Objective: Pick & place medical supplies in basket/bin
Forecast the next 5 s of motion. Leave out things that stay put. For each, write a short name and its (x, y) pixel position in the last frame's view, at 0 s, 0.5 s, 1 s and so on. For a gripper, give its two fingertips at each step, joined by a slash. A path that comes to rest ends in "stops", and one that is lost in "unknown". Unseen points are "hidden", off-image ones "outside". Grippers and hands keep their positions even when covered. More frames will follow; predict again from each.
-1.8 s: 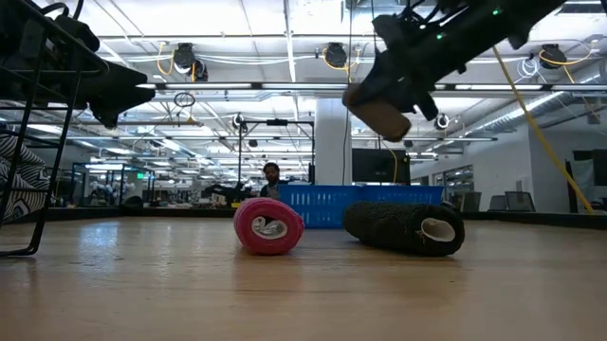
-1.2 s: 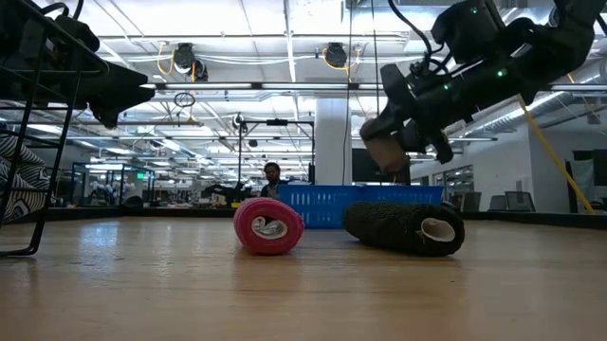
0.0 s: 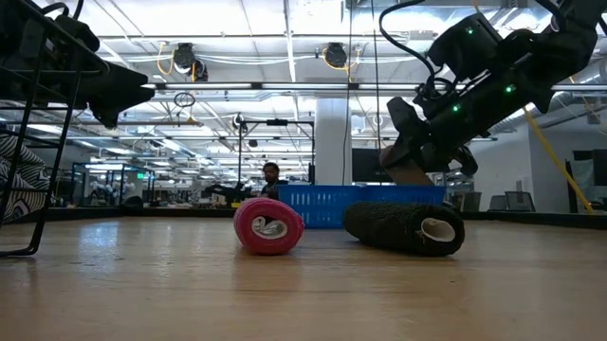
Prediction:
brown bandage roll: (407, 172) (402, 180) (396, 184) (383, 184) (375, 184) (373, 179) (370, 172) (366, 172) (367, 178) (366, 181) hidden
blue plastic basket: (318, 207) (318, 207) (318, 207) (318, 207) (313, 207) (310, 207) (310, 207) (310, 207) (310, 207) (310, 207) (305, 206)
blue plastic basket: (402, 207) (403, 207) (403, 207) (403, 207) (399, 207) (396, 207) (396, 207) (396, 207) (396, 207) (396, 207) (388, 207)
robot's right gripper: (378, 173)/(389, 180) (376, 173)/(392, 182) (376, 173)/(392, 182) (360, 162)/(373, 175) (357, 162)/(368, 177) (355, 151)/(367, 160) (359, 156)/(369, 159) (350, 148)/(355, 149) (355, 161)/(358, 160) (355, 160)/(356, 159) (344, 189)/(347, 185)

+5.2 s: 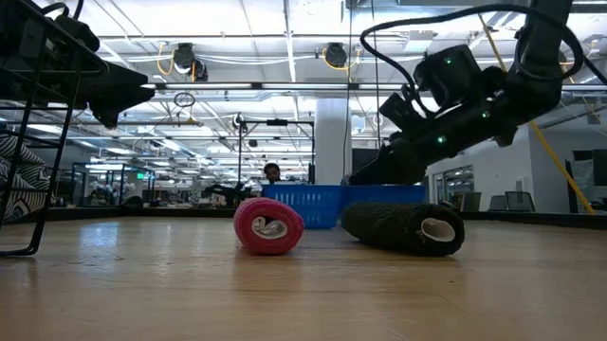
pink bandage roll: (268, 226) (268, 226) (268, 226) (268, 226) (268, 226) (268, 226) (268, 226) (268, 226) (268, 226) (275, 225) (283, 224)
robot's left gripper: (156, 94)/(147, 81) (156, 95)/(146, 80) (156, 94)/(147, 81) (155, 94)/(147, 81) (155, 94)/(147, 81) (156, 93)/(147, 80) (157, 66)/(150, 45) (164, 97)/(161, 69) (211, 99)/(208, 63) (291, 140)/(276, 129) (275, 204)/(267, 210)
robot's right gripper: (341, 193)/(345, 190) (340, 171)/(345, 171) (352, 108)/(356, 116) (393, 14)/(376, 51) outside/(433, 25) (505, 36)/(473, 60) (518, 58)/(484, 78) (520, 60)/(486, 80) (519, 59)/(486, 79) stops

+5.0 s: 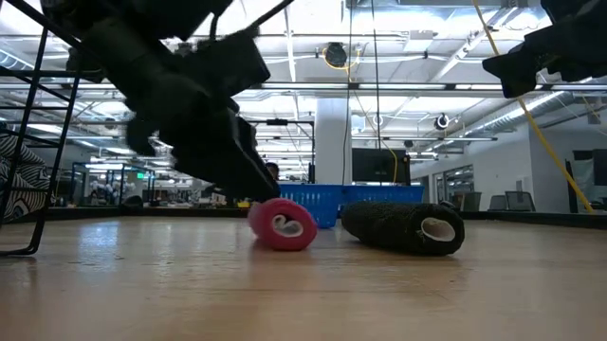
pink bandage roll: (283, 224) (287, 220) (289, 220) (289, 220) (289, 220) (308, 222) (318, 223) (319, 221) (320, 218) (318, 219) (336, 197)
dark green bandage roll: (403, 227) (403, 227) (403, 227) (403, 227) (403, 227) (403, 227) (403, 227) (406, 227) (411, 227) stops
robot's left gripper: (275, 204)/(267, 210) (291, 187)/(298, 185) (302, 173)/(297, 176) (293, 171)/(293, 186) (274, 207)/(277, 205) (300, 164)/(300, 125) (312, 157)/(307, 148) (319, 149)/(293, 175) (336, 203)/(309, 238) (324, 223)/(329, 230) (340, 213)/(358, 200)
robot's right gripper: (519, 55)/(485, 75) (511, 68)/(481, 86) (494, 73)/(472, 90) (494, 73)/(472, 90) (494, 73)/(472, 90) (494, 71)/(472, 88) (494, 71)/(472, 88) (494, 71)/(472, 88) (494, 72)/(472, 89) (494, 72)/(472, 89) (492, 48)/(471, 74)

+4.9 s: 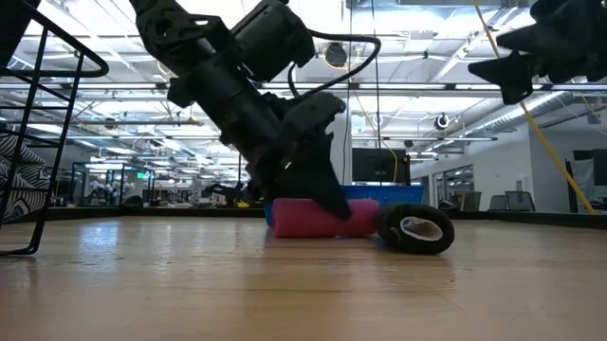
pink bandage roll: (326, 218) (374, 113) (391, 45) (395, 38) (394, 39) (393, 42) (394, 44) (409, 39) (437, 46) (430, 74) (426, 63)
robot's left gripper: (327, 226)/(346, 216) (376, 126)/(392, 101) (393, 53)/(408, 24) (396, 40)/(411, 16) (395, 43)/(410, 19) (395, 44)/(410, 20) (395, 51)/(409, 29) (397, 48)/(411, 25) (396, 55)/(410, 31) (409, 81)/(428, 45) (413, 78)/(431, 42)
robot's right gripper: (493, 57)/(471, 80) (490, 45)/(470, 73) (465, 42)/(449, 70) (434, 23)/(421, 52) (420, 15)/(406, 50) (389, 17)/(381, 51) (388, 26)/(382, 46) (408, 5)/(405, 14) (435, 27)/(430, 38) (413, 56)/(410, 65) (412, 35)/(408, 45)

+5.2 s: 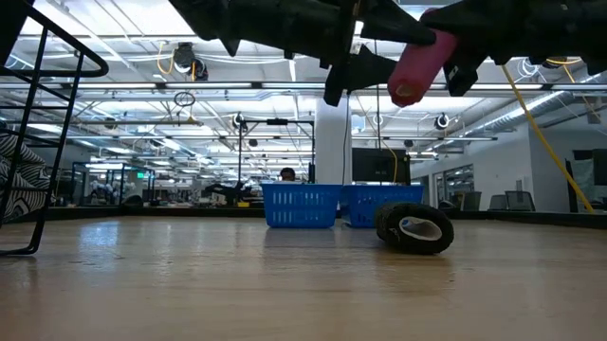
pink bandage roll: (424, 59) (415, 65) (404, 63) (391, 82) (383, 119) (404, 71) (409, 58) (411, 49) (409, 47) (396, 106) (391, 156)
robot's left gripper: (415, 74)/(431, 41) (418, 69)/(425, 54) (405, 72)/(409, 59) (390, 88)/(395, 79) (382, 116)/(388, 108) (409, 58)/(413, 49) (413, 56)/(416, 46) (416, 47)/(419, 37) (409, 50)/(417, 29) (332, 27)/(342, 6) (313, 65)/(326, 52)
robot's right gripper: (412, 33)/(408, 43) (406, 32)/(400, 45) (427, 35)/(420, 50) (427, 61)/(426, 71) (431, 75)/(433, 81) (431, 87)/(433, 94) (428, 55)/(425, 80) (400, 55)/(397, 77) (396, 67)/(395, 74) (387, 112)/(388, 116) (381, 170)/(386, 174)

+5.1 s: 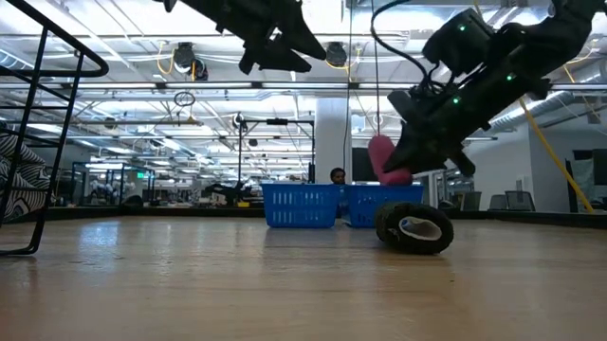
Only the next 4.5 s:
pink bandage roll: (390, 165) (389, 171) (383, 184) hidden hidden hidden hidden hidden hidden hidden
dark green bandage roll: (414, 227) (414, 227) (414, 227) (414, 227) (414, 227) (414, 227) (413, 227) (405, 225) (398, 224) (392, 223)
robot's right gripper: (379, 178)/(383, 181) (374, 187)/(384, 193) (374, 187)/(387, 195) (362, 167)/(376, 177) (355, 125)/(361, 138) (357, 69)/(348, 89) (392, 207)/(350, 192) (384, 227)/(358, 215) (365, 218)/(363, 221) (379, 224)/(354, 212)

